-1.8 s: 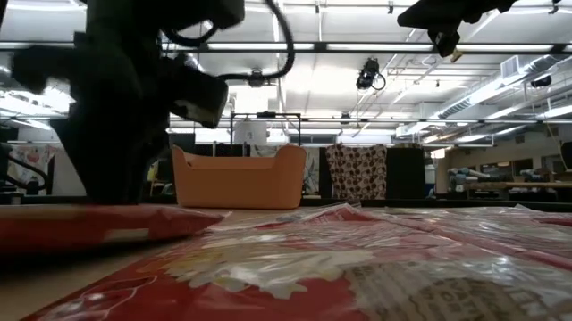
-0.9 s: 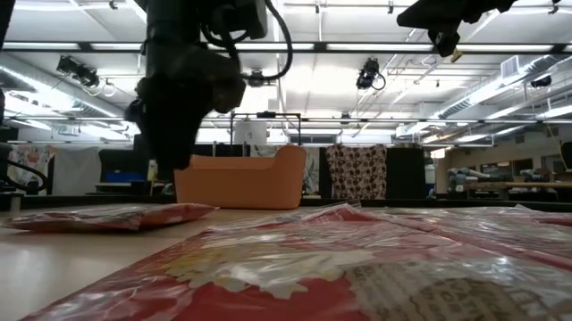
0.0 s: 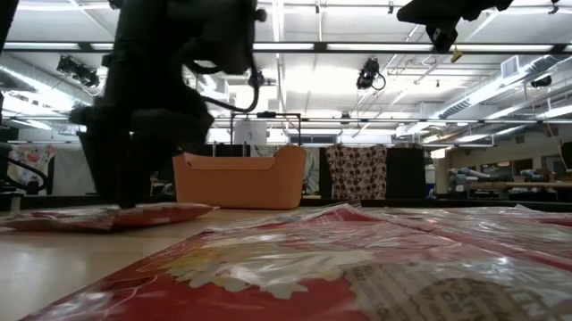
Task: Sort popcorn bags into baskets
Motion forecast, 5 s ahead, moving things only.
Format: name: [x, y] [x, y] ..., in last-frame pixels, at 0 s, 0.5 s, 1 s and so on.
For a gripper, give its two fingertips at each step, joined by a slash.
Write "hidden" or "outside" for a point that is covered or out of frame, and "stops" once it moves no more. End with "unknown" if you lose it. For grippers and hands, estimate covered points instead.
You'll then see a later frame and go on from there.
red popcorn bag: [105, 218] [107, 218] [102, 218] [106, 209] [150, 143] [218, 127] hidden hidden hidden hidden hidden
robot's left gripper: [105, 203]/[124, 214] [143, 178]/[159, 181] [145, 211]/[178, 219] [137, 221]/[143, 224] [173, 143]/[174, 142] [233, 107]/[233, 108] [238, 144]/[237, 145] [250, 148]/[250, 152] [279, 103]/[276, 80] [282, 99]/[287, 69] [330, 200]/[346, 173]
robot's right gripper: [399, 15]/[398, 17] [399, 14]/[399, 16] [397, 9]/[397, 11] [397, 9]/[397, 11] [397, 8]/[397, 10] [396, 5]/[395, 7] [393, 11]/[393, 13] [391, 15]/[391, 17] [402, 15]/[401, 17] [440, 84]/[439, 86] [438, 33]/[437, 35]

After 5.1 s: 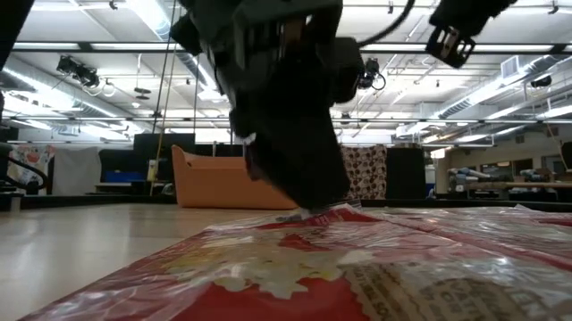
red popcorn bag: [299, 266] [286, 262] [255, 175] [274, 139] [271, 131] [243, 154] hidden hidden hidden hidden hidden
red popcorn bag: [440, 222] [440, 222] [440, 222] [440, 222] [440, 222] [440, 222] [440, 222] [440, 222] [440, 222] [404, 221] [313, 219]
robot's left gripper: [329, 217]/[344, 195] [322, 238]/[324, 235] [274, 112]/[274, 112] [279, 94]/[279, 94] [253, 115]/[253, 115] [222, 144]/[225, 144] [258, 126]/[263, 120] [281, 104]/[284, 97] [286, 71]/[294, 52] outside outside
robot's right gripper: [435, 19]/[434, 22] [435, 23]/[434, 25] [426, 26]/[425, 28] [406, 18]/[406, 20] [404, 16]/[404, 18] [401, 15]/[401, 17] [404, 15]/[403, 17] [425, 48]/[424, 50] [472, 117]/[467, 123] [534, 197]/[527, 200] [347, 174]/[347, 176]

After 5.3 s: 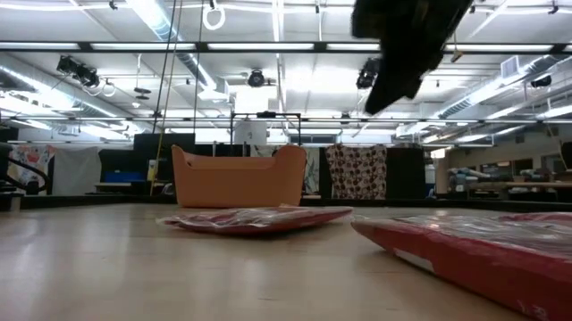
red popcorn bag: [257, 220] [257, 220] [257, 220] [257, 220] [246, 220] [205, 213] [205, 213] [206, 212] [224, 154] [242, 118] [250, 135]
robot's left gripper: outside [248, 104]/[258, 89] [314, 187]/[343, 184] [299, 188]/[336, 189] [250, 215]/[277, 227] [204, 188]/[219, 202] [203, 190]/[227, 205] [199, 209]/[204, 223] [214, 165]/[215, 165] [237, 87]/[237, 88] [244, 128]/[244, 129]
robot's right gripper: [370, 108]/[369, 111] [420, 72]/[421, 75] [456, 61]/[456, 64] [448, 51]/[446, 54] [429, 47]/[428, 50] [425, 42]/[423, 45] [424, 41]/[423, 44] [427, 38]/[425, 42] [429, 37]/[427, 41] [425, 31]/[422, 35] [408, 41]/[407, 43]

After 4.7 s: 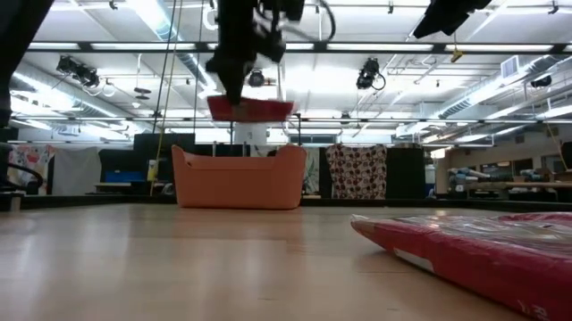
red popcorn bag: [250, 110] [249, 152] [242, 160] [236, 169] [234, 170] [234, 170] [234, 170] [234, 170] [234, 170] hidden hidden
red popcorn bag: [497, 257] [497, 257] [497, 257] [497, 257] [497, 257] [454, 248] [347, 226] [325, 222] [325, 222] [323, 222] [308, 216]
robot's left gripper: [236, 103]/[236, 104] [239, 144]/[238, 145] [247, 131]/[245, 133] [320, 73]/[324, 54] [429, 76]/[468, 26] [378, 228]/[421, 217] [288, 178]/[310, 181] [295, 172]/[280, 182] [277, 192]/[249, 209] [268, 210]/[235, 230] [272, 214]/[258, 224]
robot's right gripper: [418, 32]/[416, 35] [402, 46]/[402, 48] [405, 50]/[405, 53] [443, 47]/[440, 51] [451, 41]/[448, 46] [449, 39]/[446, 44] [449, 37]/[446, 42] [447, 37]/[444, 42] [444, 35]/[442, 40] stops

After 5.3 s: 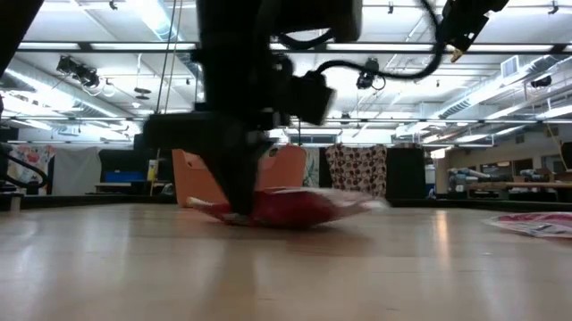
red popcorn bag: [288, 207] [261, 125] [252, 131] [234, 160] [231, 164] stops
red popcorn bag: [552, 225] [552, 225] [552, 225] [552, 225] [552, 225] [552, 225] [552, 225] [540, 224] [481, 221] [457, 220] [456, 220]
robot's left gripper: [243, 214]/[242, 215] [239, 126]/[239, 126] [237, 129]/[237, 129] [230, 143]/[231, 144] [263, 135]/[269, 128] [276, 77]/[284, 68] [259, 13]/outside outside outside outside outside
robot's right gripper: [442, 34]/[440, 39] [432, 28]/[429, 33] [419, 28]/[418, 32] [413, 35]/[412, 39] [466, 36]/[463, 42] outside outside outside outside/[563, 219] [387, 158]/[388, 162] [504, 166]/[470, 163]

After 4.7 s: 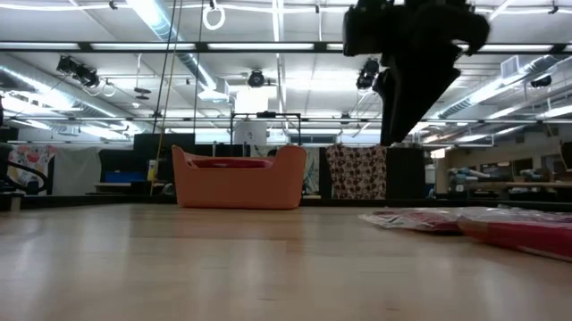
red popcorn bag: [456, 220] [456, 220] [448, 219] [440, 217] [434, 216] [438, 218] [438, 218] [438, 218] [438, 218] [440, 217] [465, 207]
robot's left gripper: outside outside outside outside outside [241, 63]/[246, 49] [259, 54]/[268, 37] [265, 48]/[276, 28] [271, 43]/[281, 24] [271, 41]/[282, 21] [276, 56]/[285, 38]
robot's right gripper: [397, 139]/[388, 144] [568, 174]/[519, 167] outside/[547, 200] [551, 229]/[520, 215] [542, 213]/[541, 212] [522, 174]/[513, 174] [471, 148]/[438, 148] [441, 179]/[408, 170] [432, 222]/[401, 201] [434, 234]/[421, 224] [438, 207]/[438, 207]

